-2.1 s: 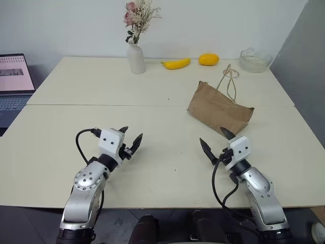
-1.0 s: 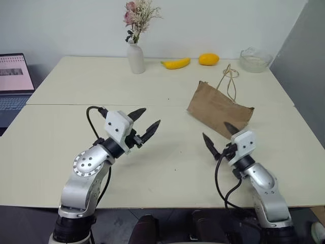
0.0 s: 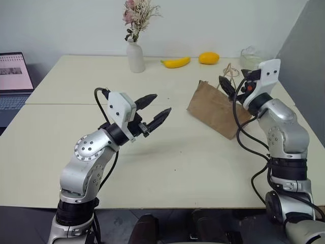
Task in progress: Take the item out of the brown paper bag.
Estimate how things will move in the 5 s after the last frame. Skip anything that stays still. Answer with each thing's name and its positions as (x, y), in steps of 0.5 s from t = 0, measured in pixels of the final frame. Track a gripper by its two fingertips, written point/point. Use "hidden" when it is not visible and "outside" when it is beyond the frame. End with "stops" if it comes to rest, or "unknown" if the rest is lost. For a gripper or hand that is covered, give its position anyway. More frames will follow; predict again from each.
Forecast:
brown paper bag: (220, 108) (220, 108) (219, 107) (210, 104) (184, 104) (158, 104) (154, 108) stops
left gripper: (157, 95)/(171, 108) (161, 91)/(175, 104) (162, 92)/(177, 106) (165, 95)/(180, 110) (153, 105)/(168, 117) (141, 114)/(157, 124) (142, 113)/(158, 123) (144, 114)/(160, 124) (141, 120)/(155, 132) (133, 127)/(146, 140) (124, 134)/(134, 149)
right gripper: (219, 76)/(241, 69) (216, 67)/(231, 63) (219, 64)/(222, 61) (208, 60)/(210, 57) (176, 61)/(178, 58) (143, 62)/(145, 59) (139, 67)/(140, 64) (137, 77)/(137, 63) (165, 86)/(168, 71) (173, 124)/(178, 111) (164, 142)/(171, 132)

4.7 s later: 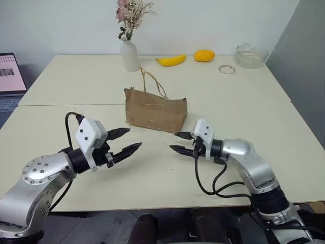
brown paper bag: (155, 109) (156, 108) (156, 107) (158, 106) (160, 106) (161, 109) (161, 123) (162, 139) (163, 139) (164, 139) (163, 135)
left gripper: (130, 129)/(142, 143) (119, 138)/(129, 153) (121, 137)/(131, 152) (118, 113)/(127, 123) (125, 82)/(130, 87) (136, 86)/(138, 89) (139, 116)/(141, 119) (139, 150)/(138, 158) (149, 160)/(145, 175) (164, 158)/(160, 172) (174, 141)/(173, 147)
right gripper: (169, 146)/(174, 134) (161, 139)/(168, 131) (164, 131)/(171, 123) (169, 124)/(177, 113) (179, 125)/(188, 114) (189, 134)/(198, 123) (198, 142)/(206, 130) (199, 157)/(205, 143) (193, 177)/(197, 161) (193, 182)/(196, 166) (179, 185)/(182, 169)

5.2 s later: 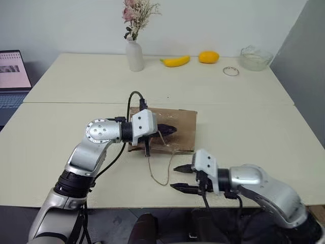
brown paper bag: (163, 132) (164, 131) (163, 126) (164, 122) (163, 119) (162, 114) (161, 122) (160, 123) (161, 124) (162, 126) (161, 123)
red ketchup bottle: hidden hidden hidden hidden (161, 122) (161, 119) (159, 123) (158, 124) (158, 125) (158, 127) (171, 123)
left gripper: (176, 128)/(177, 130) (173, 123)/(174, 125) (172, 111)/(173, 113) (167, 92)/(169, 94) (160, 61)/(161, 63) (167, 61)/(168, 63) (173, 61)/(174, 63) (173, 56)/(175, 59) (174, 55)/(175, 57) (173, 55)/(174, 57) (171, 56)/(172, 58)
right gripper: (170, 185)/(173, 170) (155, 187)/(159, 173) (158, 179)/(160, 174) (161, 174)/(162, 172) (161, 173)/(162, 170) (168, 168)/(172, 152) (172, 152)/(178, 132) (151, 142)/(155, 122) (146, 136)/(150, 117) (149, 135)/(153, 118) (164, 130)/(167, 114)

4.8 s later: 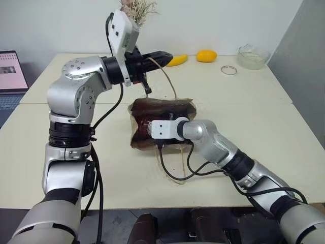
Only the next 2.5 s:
brown paper bag: (162, 124) (159, 122) (156, 120) (154, 119) (154, 116) (153, 112)
red ketchup bottle: (159, 128) (189, 115) (219, 101) (233, 110) (235, 119) (235, 119)
left gripper: (172, 54)/(173, 57) (169, 58)/(170, 61) (166, 62)/(167, 64) (165, 63)/(166, 66) (158, 63)/(159, 66) (151, 64)/(155, 70)
right gripper: (151, 135)/(154, 119) (183, 123)/(187, 107) (214, 111)/(221, 94) (230, 121)/(236, 102) (211, 128)/(222, 107) (193, 125)/(208, 103)

